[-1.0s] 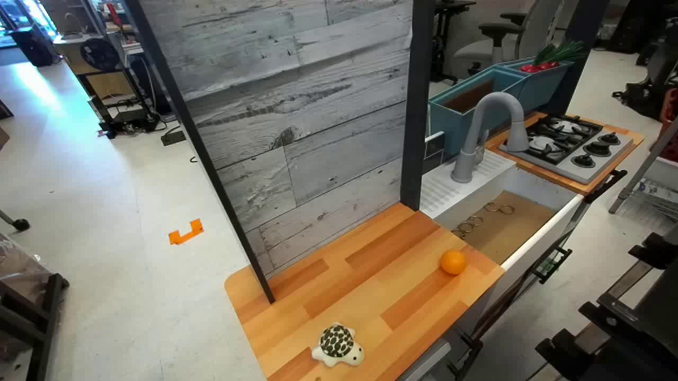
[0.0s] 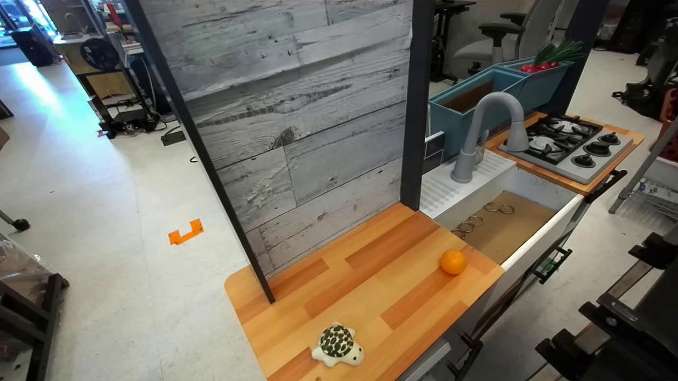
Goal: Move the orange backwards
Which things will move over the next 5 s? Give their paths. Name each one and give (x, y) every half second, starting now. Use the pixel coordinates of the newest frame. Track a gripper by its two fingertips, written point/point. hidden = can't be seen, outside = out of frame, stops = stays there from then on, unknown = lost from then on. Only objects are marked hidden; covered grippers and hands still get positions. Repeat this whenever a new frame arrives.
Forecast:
orange: (452, 261) (452, 261) (452, 261) (452, 261) (452, 261) (452, 261) (452, 261) (452, 261) (450, 264) (440, 258) (417, 240)
gripper: outside outside outside (566, 58)/(535, 85) (510, 153)/(483, 182) (486, 198)/(460, 228) (474, 225)/(449, 256) (466, 241)/(442, 271) (455, 259)/(437, 285) (445, 257)/(433, 272) (419, 234)/(406, 247)

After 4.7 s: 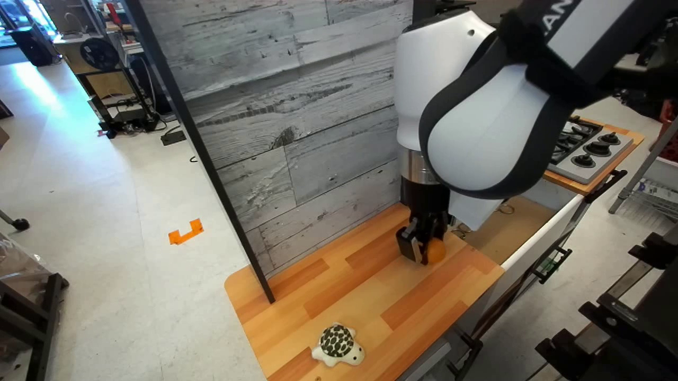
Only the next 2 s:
orange: (432, 251) (404, 230) (395, 237) (386, 246) (386, 246)
gripper: (435, 248)/(423, 262) (408, 227)/(394, 240) (396, 235)/(383, 248) (391, 243)/(376, 258) (393, 237)/(366, 266)

